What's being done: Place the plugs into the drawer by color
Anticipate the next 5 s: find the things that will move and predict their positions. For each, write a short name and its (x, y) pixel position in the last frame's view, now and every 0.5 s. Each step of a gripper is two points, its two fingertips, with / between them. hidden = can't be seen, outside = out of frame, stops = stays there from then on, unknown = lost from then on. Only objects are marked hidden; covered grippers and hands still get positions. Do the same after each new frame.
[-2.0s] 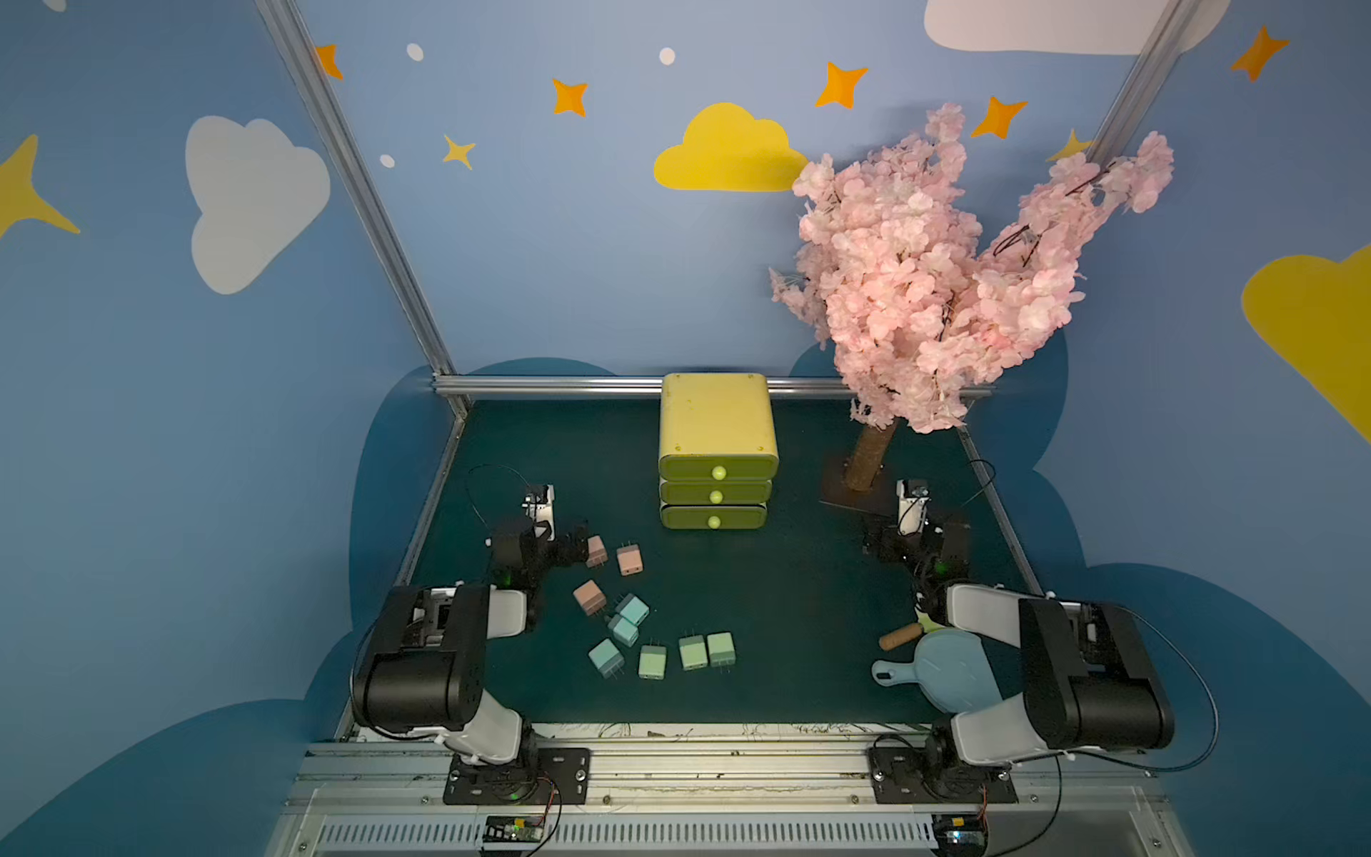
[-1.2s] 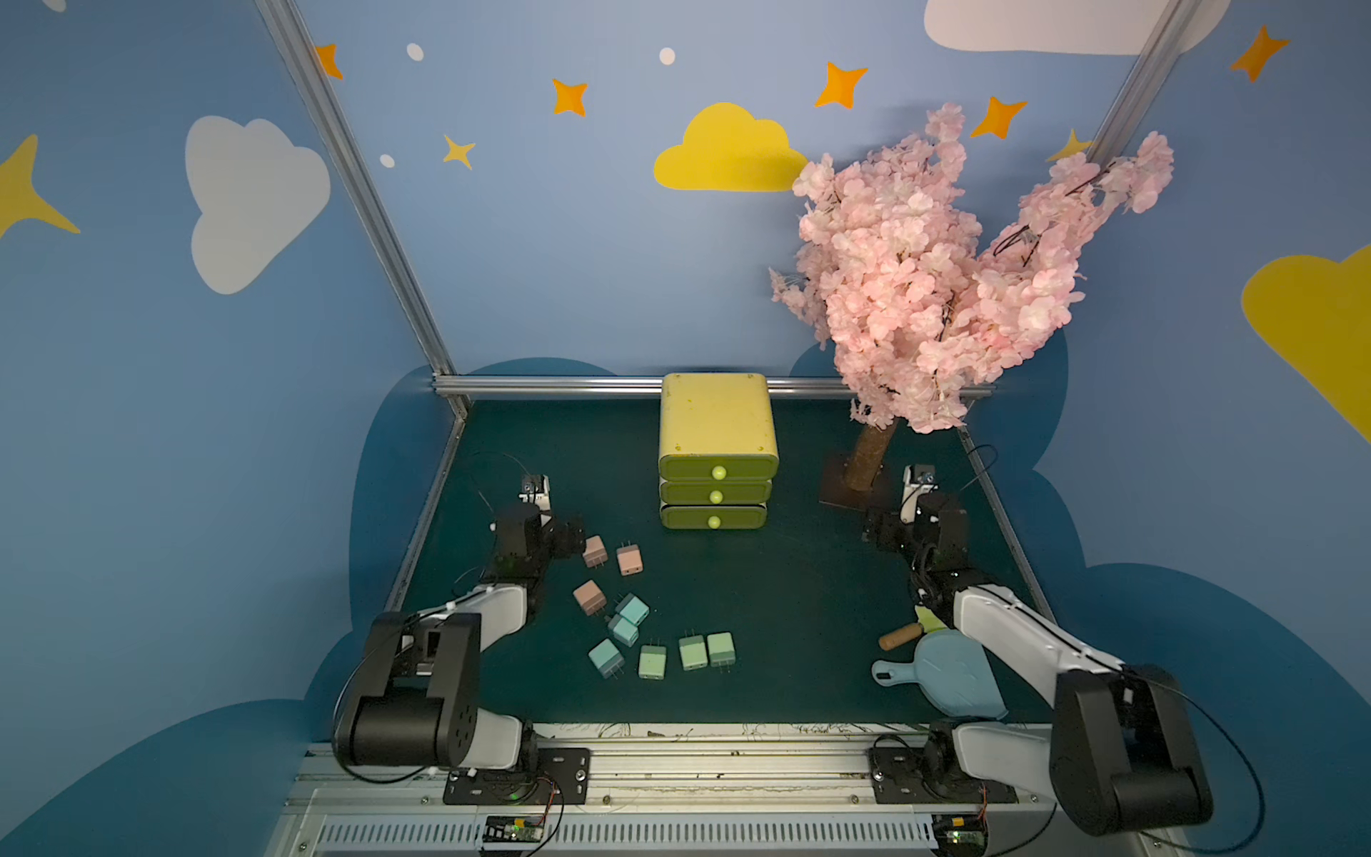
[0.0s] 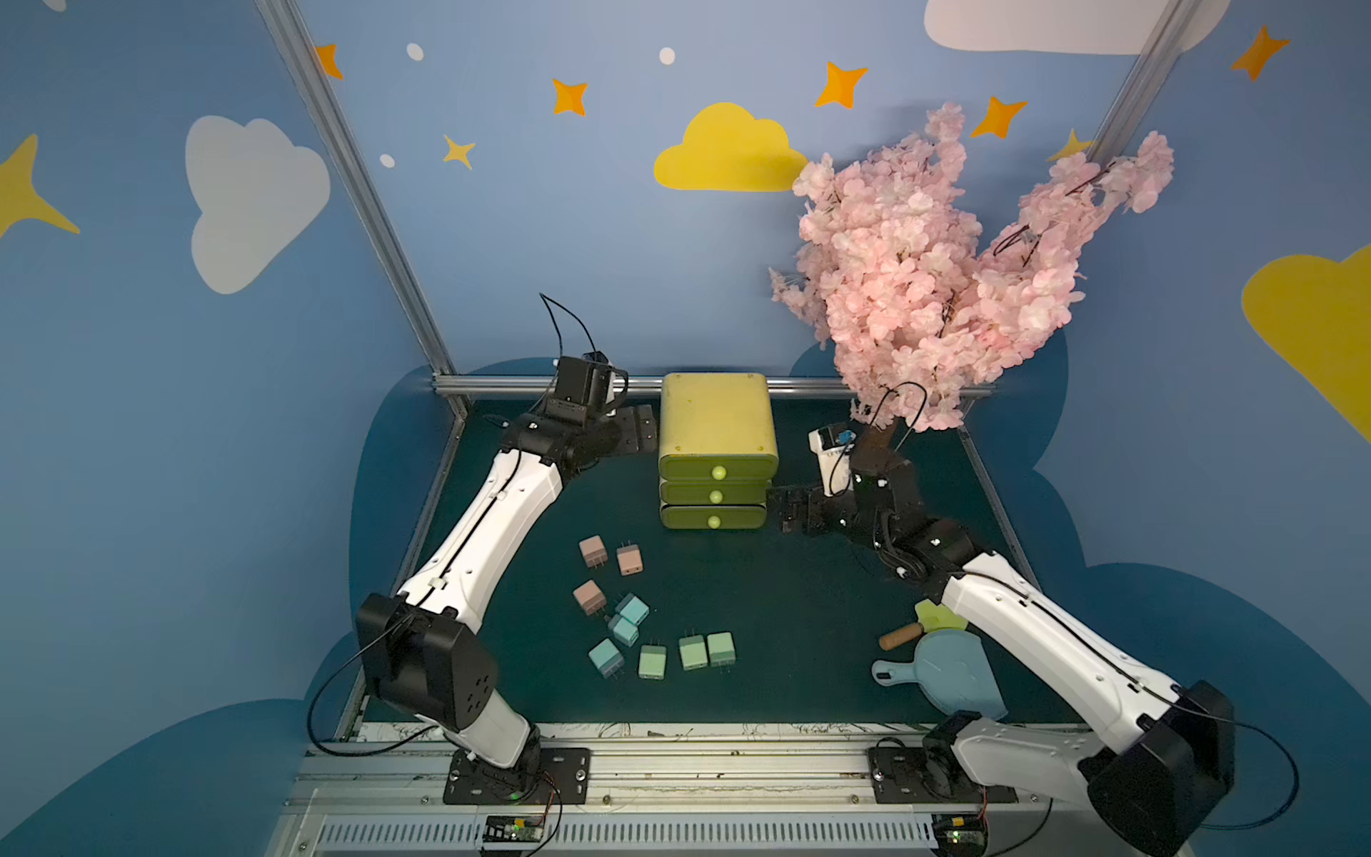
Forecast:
yellow-green drawer cabinet: (716, 448) (716, 448) (716, 448) (700, 443) (675, 440) stops
green drawer with knob: (718, 439) (718, 439) (718, 439) (700, 434) (676, 433) stops
green drawer with knob: (716, 465) (716, 465) (716, 465) (701, 460) (679, 457) stops
left gripper: (653, 409)/(655, 450) (666, 407)/(675, 426) (673, 399)/(683, 416) (666, 418)/(681, 439) (646, 428)/(661, 447) (634, 398)/(649, 416) stops
right gripper: (780, 529)/(778, 491) (775, 484)/(773, 454) (760, 454)/(756, 435) (731, 441)/(718, 422) (699, 426)/(686, 404) (702, 433)/(689, 412) (706, 462)/(694, 440) (704, 491)/(693, 467) (701, 487)/(691, 464) (696, 483)/(690, 462) (694, 471)/(698, 465)

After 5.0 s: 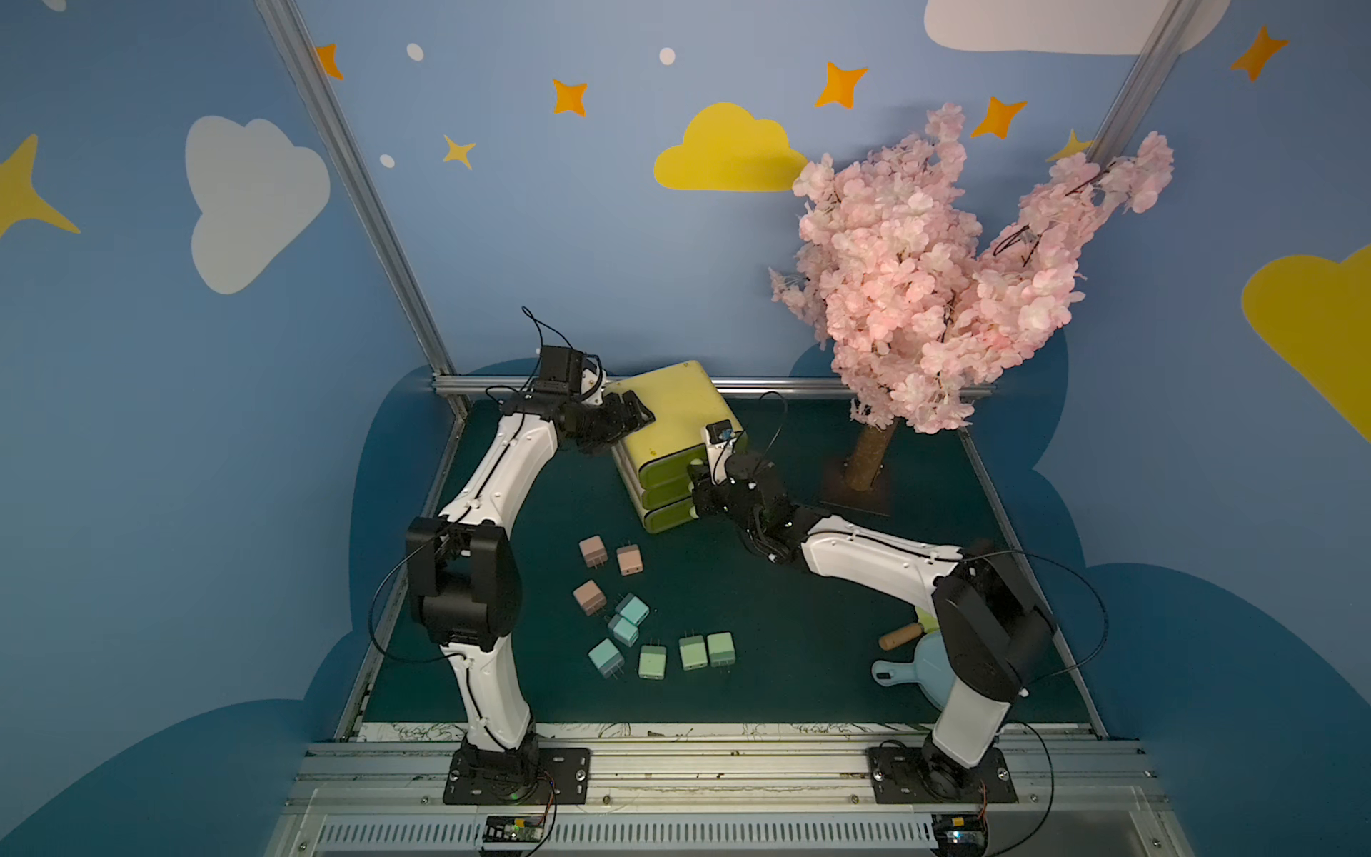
green drawer with knob: (683, 435) (694, 458) (700, 471) stops
left gripper: (641, 399)/(655, 418) (641, 399)/(653, 418) (641, 399)/(653, 418) (638, 397)/(652, 416) (625, 394)/(638, 416) (580, 384)/(593, 405) (561, 382)/(574, 403) (564, 385)/(577, 406) (566, 386)/(578, 407) (607, 382)/(618, 404) (647, 381)/(658, 402)
right gripper: (694, 471)/(698, 465) (711, 501)/(718, 495) (718, 518)/(726, 512) (715, 529)/(734, 521) (645, 593)/(666, 578) (599, 566)/(623, 554) (579, 557)/(605, 547) (580, 559)/(604, 548) (580, 554)/(604, 544) (634, 481)/(657, 468) (669, 482)/(693, 469)

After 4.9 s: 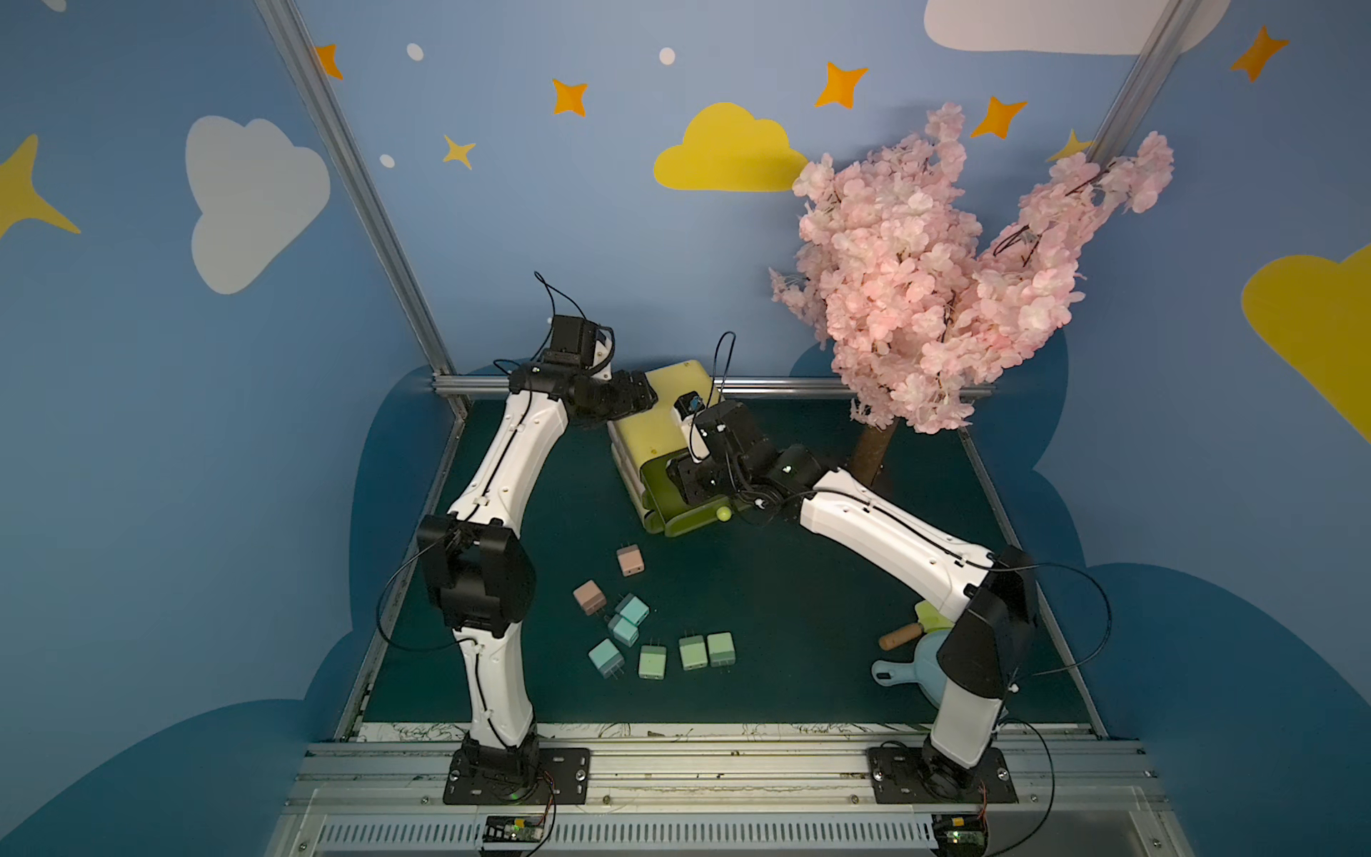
pink plug: (630, 559) (630, 559) (630, 559) (630, 559) (630, 559) hidden hidden hidden hidden (639, 492) (705, 480)
right gripper: (671, 478)/(694, 465) (665, 499)/(689, 486) (662, 479)/(689, 465) (672, 465)/(698, 450) (656, 496)/(682, 482) (621, 549)/(650, 536) (609, 565)/(639, 552) (613, 569)/(638, 556) (618, 539)/(639, 524) (634, 504)/(654, 487) (696, 484)/(720, 469)

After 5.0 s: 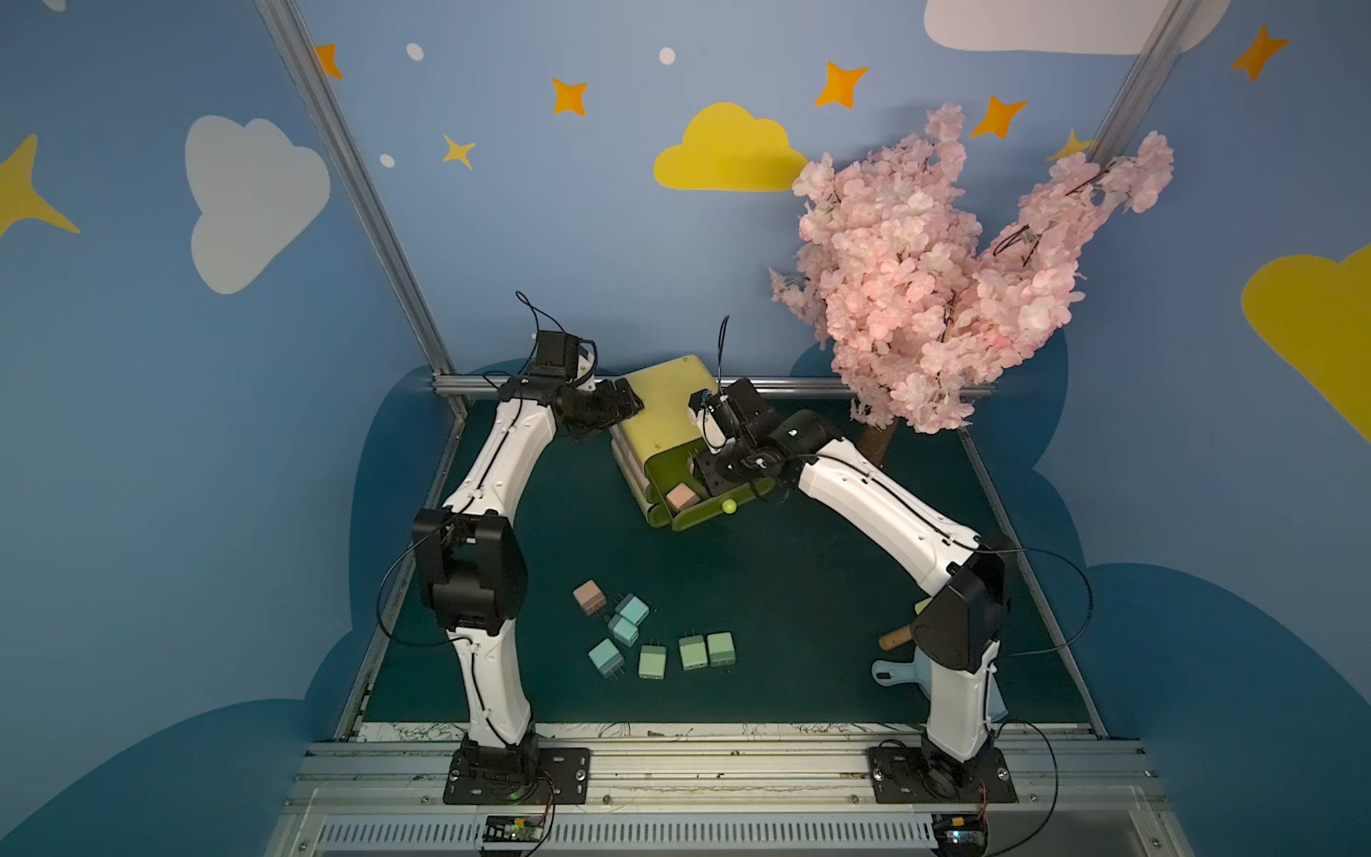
pink plug: (589, 598) (589, 598) (589, 598) (589, 598) (589, 598) hidden hidden hidden hidden (735, 473) (736, 475)
right gripper: (696, 484)/(720, 469) (698, 488)/(722, 473) (696, 486)/(724, 469) (650, 539)/(674, 519) (606, 586)/(628, 564) (579, 610)/(600, 587) (580, 609)/(600, 589) (604, 588)/(624, 569) (668, 529)/(690, 512) (724, 478)/(748, 463) (740, 509)/(757, 491)

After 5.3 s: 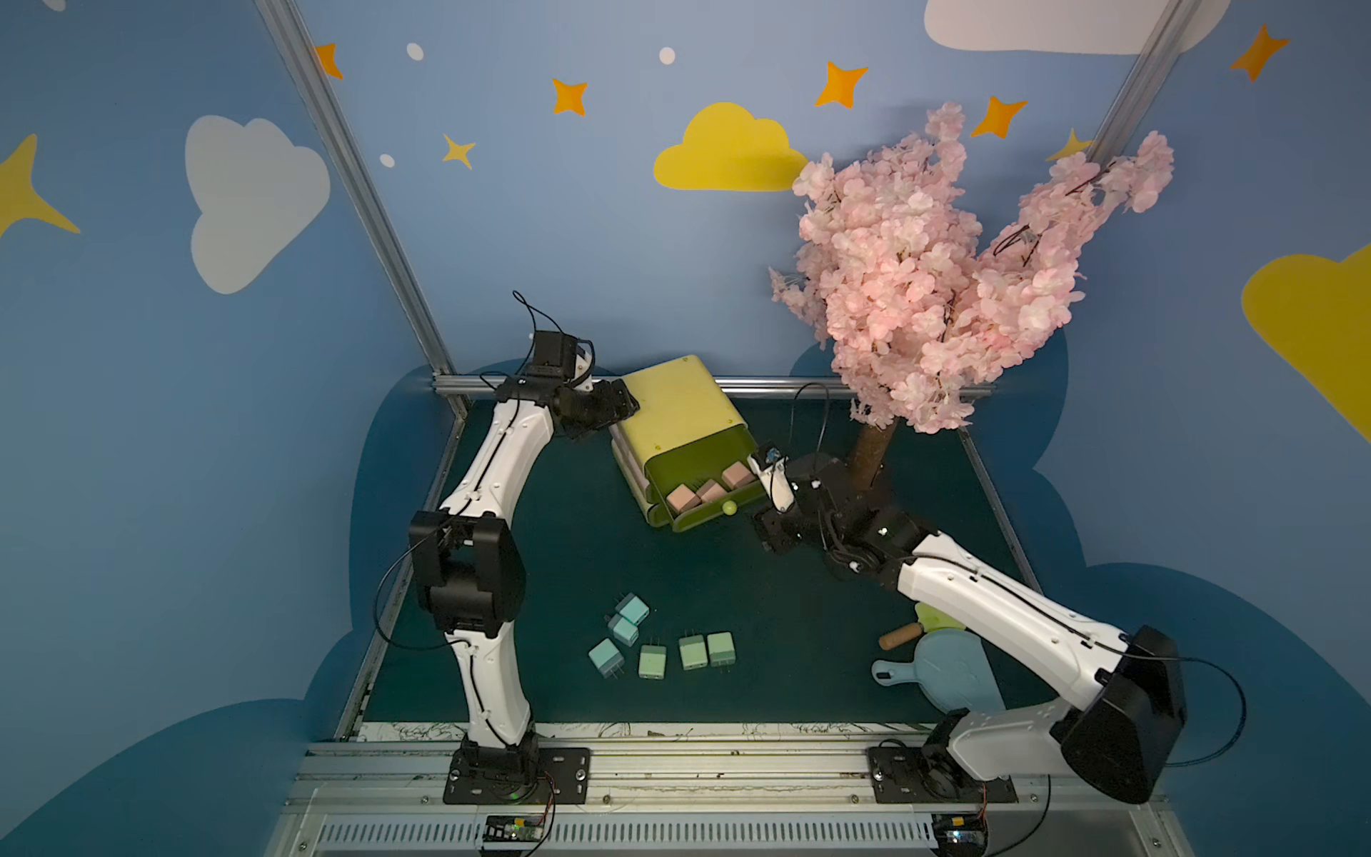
green drawer with knob: (709, 471) (709, 471) (703, 463) (694, 449) (685, 431) stops
right gripper: (754, 536)/(763, 514) (730, 526)/(742, 514) (718, 514)/(730, 505) (705, 498)/(716, 490) (689, 480)/(700, 472) (695, 507)/(702, 492) (717, 539)/(724, 514) (713, 511)/(718, 488) (702, 495)/(703, 475) (697, 489)/(700, 473) (696, 485)/(700, 475)

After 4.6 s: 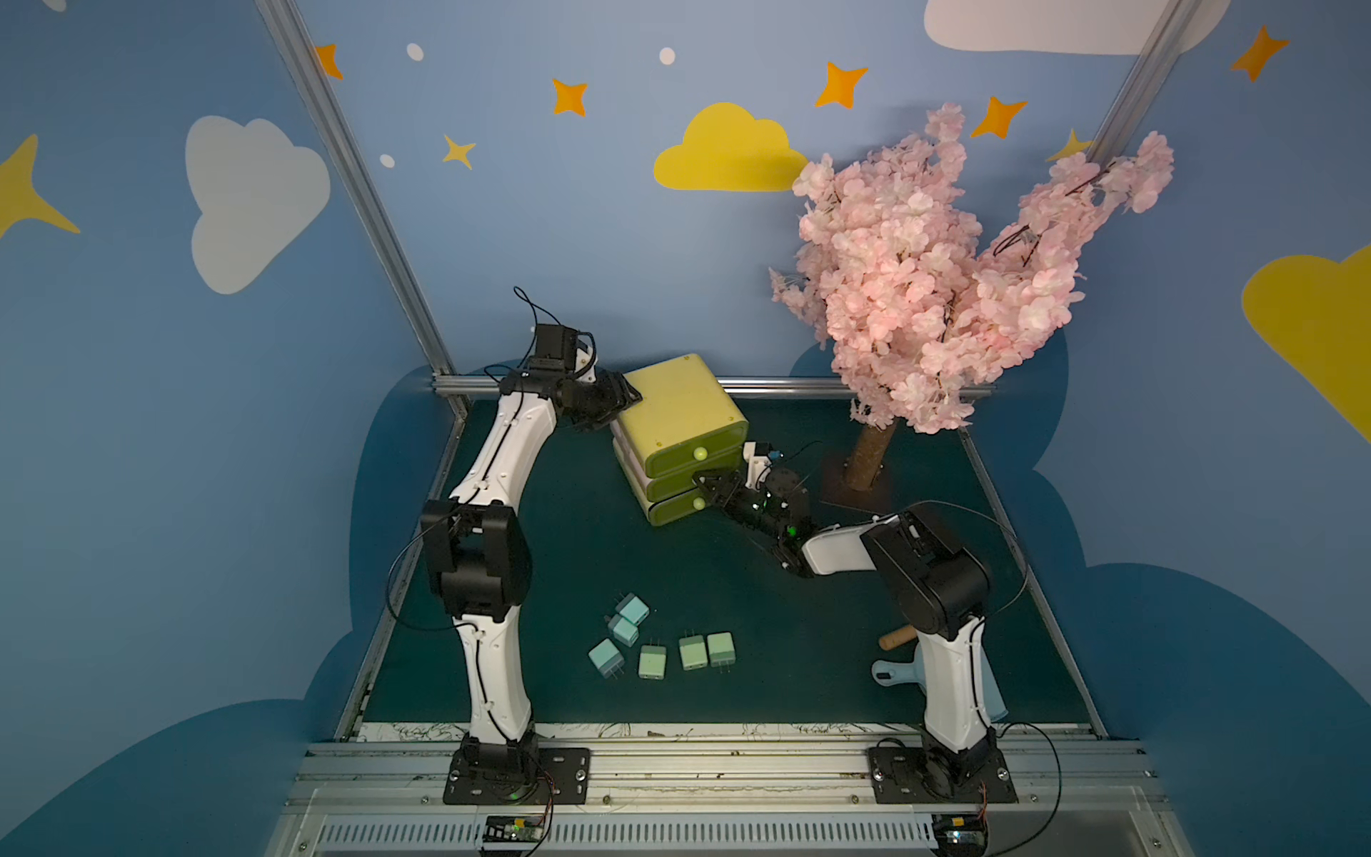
green drawer with knob: (681, 454) (681, 454) (689, 467) (693, 475) (703, 492) (708, 502) stops
right gripper: (696, 488)/(700, 473) (696, 484)/(700, 476) (706, 497)/(710, 489) (712, 507)/(716, 498) (723, 528)/(728, 520) (728, 543)/(733, 535) (723, 551)/(733, 533) (697, 592)/(714, 574) (652, 628)/(673, 613) (614, 629)/(637, 612) (627, 602)/(649, 584)

